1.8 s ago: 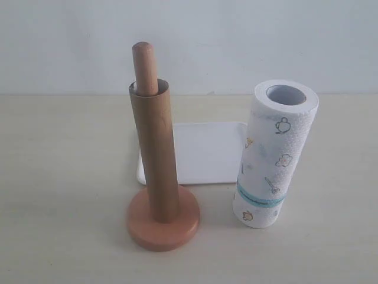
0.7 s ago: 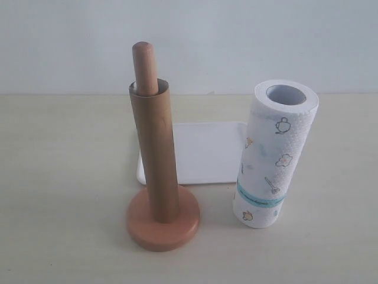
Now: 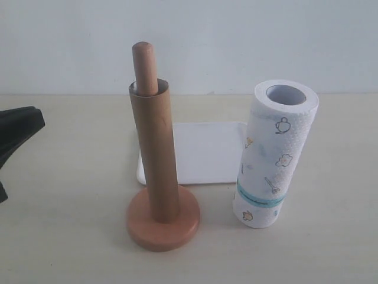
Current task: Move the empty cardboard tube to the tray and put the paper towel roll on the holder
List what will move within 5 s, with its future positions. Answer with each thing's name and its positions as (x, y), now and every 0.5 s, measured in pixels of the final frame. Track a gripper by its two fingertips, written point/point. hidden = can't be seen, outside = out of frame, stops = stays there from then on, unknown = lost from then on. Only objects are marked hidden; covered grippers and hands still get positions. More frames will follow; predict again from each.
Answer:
brown cardboard tube: (157, 150) (157, 150) (157, 150) (157, 150) (159, 152) (161, 150) (158, 127) (120, 11) (69, 18) (34, 40) (69, 77)
robot's left gripper: (39, 112)/(41, 114) (67, 141)/(72, 145) (89, 165)/(109, 187) (115, 115)/(140, 139) (147, 124)/(169, 150) (161, 130)/(185, 152) (161, 116)/(179, 133) outside outside (53, 10)/(80, 34) (67, 64)/(88, 84)

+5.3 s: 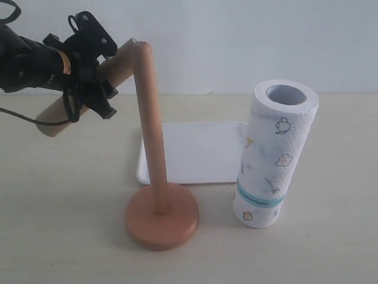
brown cardboard tube: (90, 88) (125, 78) (152, 96) (169, 95) (178, 86) (181, 100) (185, 112) (190, 120) (184, 132) (182, 147) (181, 157)
robot's left gripper: (96, 73)/(113, 94) (136, 63)/(149, 86) (159, 84)/(171, 106) (176, 80)/(188, 103) (184, 71)/(197, 93) (187, 92)/(201, 113) (184, 96)/(200, 119) (180, 94)/(202, 125) (138, 81)/(140, 83) (10, 8)/(12, 10) outside

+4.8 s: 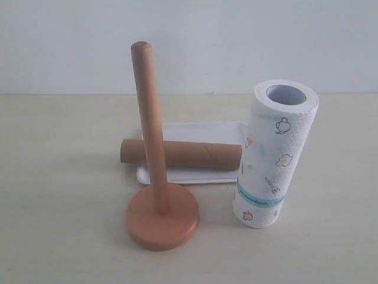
brown cardboard tube: (181, 154) (181, 162) stops
robot's right gripper: outside outside outside outside outside outside outside outside outside outside (306, 189)/(307, 189)

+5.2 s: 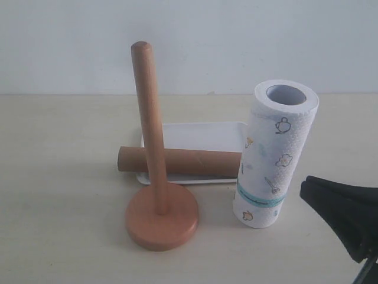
white printed paper towel roll: (273, 153) (273, 153) (273, 153) (273, 153) (273, 153) (263, 147) (277, 143) (296, 143) (297, 105) (269, 26) (185, 9)
robot's right gripper: (305, 184)/(305, 184) (309, 207)/(311, 205) (279, 209)/(335, 167) (275, 185)/(338, 148) (253, 185)/(310, 159) (228, 151)/(284, 129) (240, 138)/(283, 125) (281, 123)/(326, 127) (289, 140)/(337, 132) outside outside

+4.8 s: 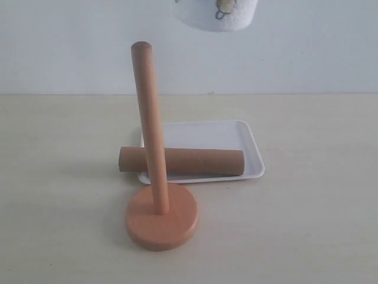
white printed paper towel roll: (217, 7) (138, 11) (145, 25) (176, 74) (170, 119) (169, 143) (169, 145) (169, 149) (167, 152) (164, 155) (164, 155)
wooden paper towel holder: (157, 159) (157, 159) (159, 159) (173, 156) (170, 157) (169, 158) (167, 162) (166, 164) (165, 164) stops
robot's right gripper: outside outside outside (146, 54)/(196, 41) (140, 116)/(187, 92) (142, 143)/(186, 117) (142, 142)/(190, 117) (144, 145)/(192, 121) (138, 144)/(197, 115) (138, 149)/(200, 118) (168, 200)/(229, 145)

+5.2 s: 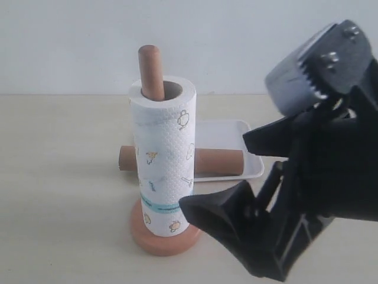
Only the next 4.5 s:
robot's right gripper: (183, 207)/(243, 144) (315, 147)/outside (366, 128)/(371, 127) outside outside outside outside outside outside outside

